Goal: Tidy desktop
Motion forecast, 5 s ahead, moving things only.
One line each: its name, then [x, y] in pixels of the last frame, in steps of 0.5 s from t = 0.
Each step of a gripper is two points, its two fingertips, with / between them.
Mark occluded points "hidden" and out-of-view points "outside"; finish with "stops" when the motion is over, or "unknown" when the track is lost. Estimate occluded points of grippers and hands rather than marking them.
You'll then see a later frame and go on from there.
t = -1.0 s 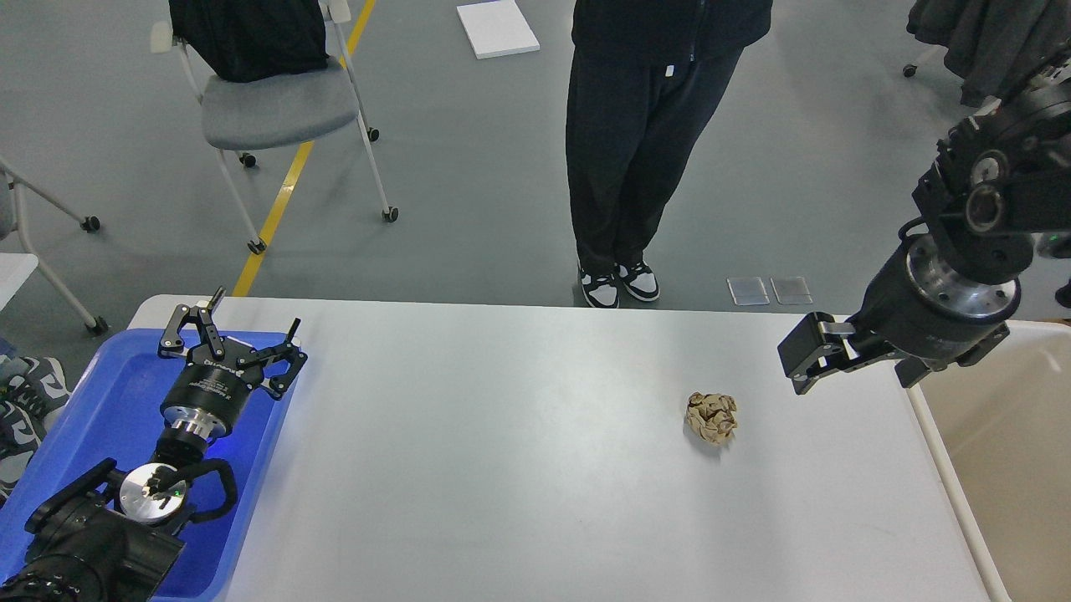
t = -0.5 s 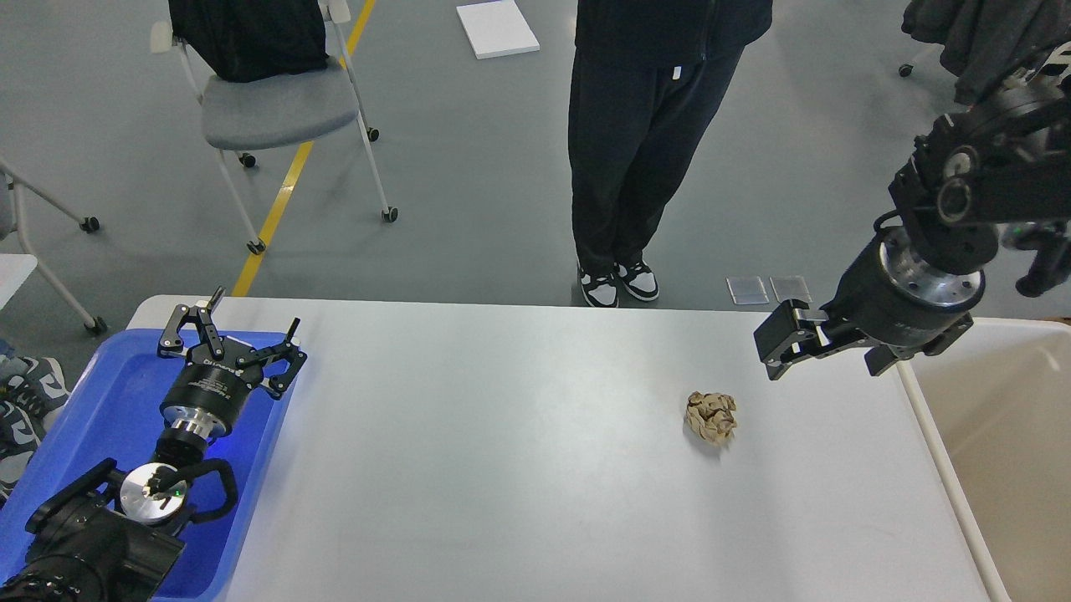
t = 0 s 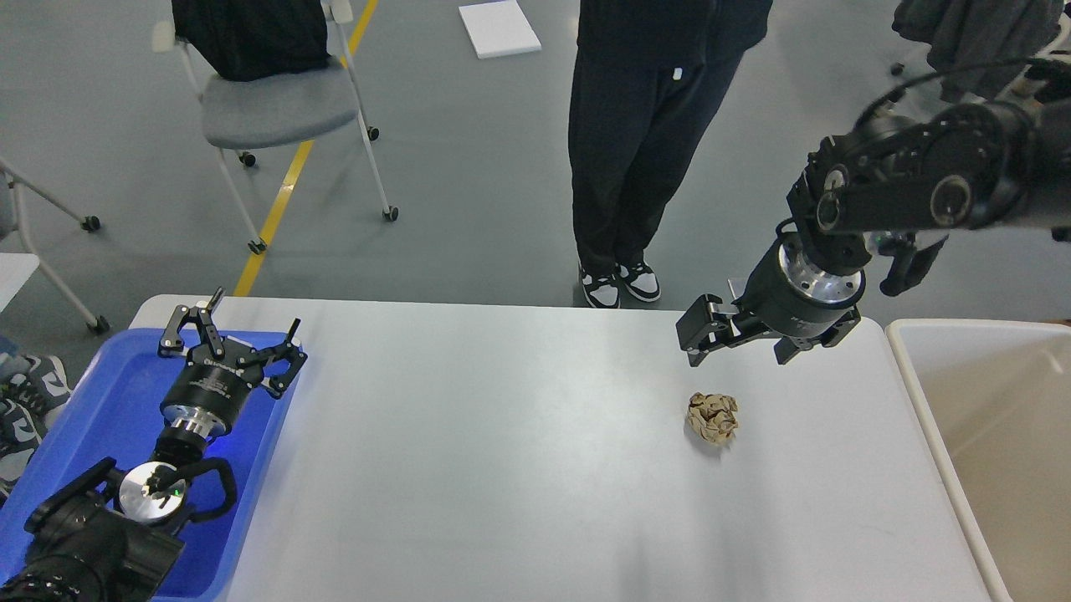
crumpled brown paper ball: [711, 418] [711, 418] [711, 418] [711, 418] [711, 418] [708, 418] [711, 411] [770, 362] [897, 281] [1052, 231] hidden
robot's right gripper: [688, 343]/[767, 344] [665, 330]/[733, 331] [673, 348]/[734, 348] [681, 372]/[740, 373] [668, 385]/[725, 388] [676, 401]/[707, 403] [694, 398]/[694, 398] [758, 338]/[758, 338] [867, 258]/[867, 258] [1033, 207]/[1033, 207] outside

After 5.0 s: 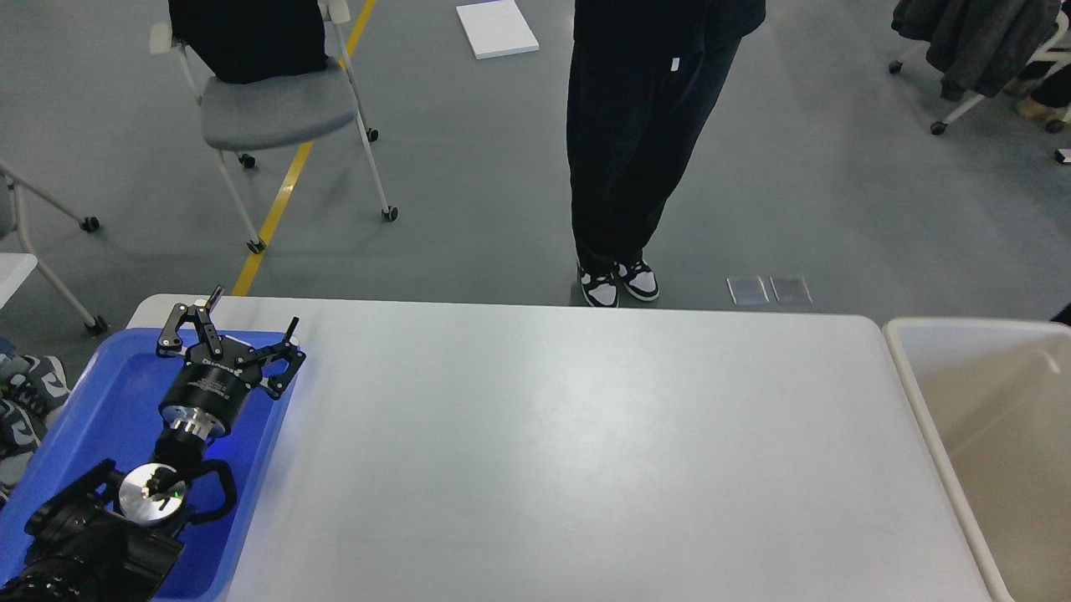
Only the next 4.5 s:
robot's right gripper: outside outside outside outside [1057, 423]/[1057, 490] [1035, 402]/[1035, 468] [1009, 312]/[1001, 377] [891, 210]/[854, 269] [781, 197]/[735, 249] [756, 237]/[704, 282]

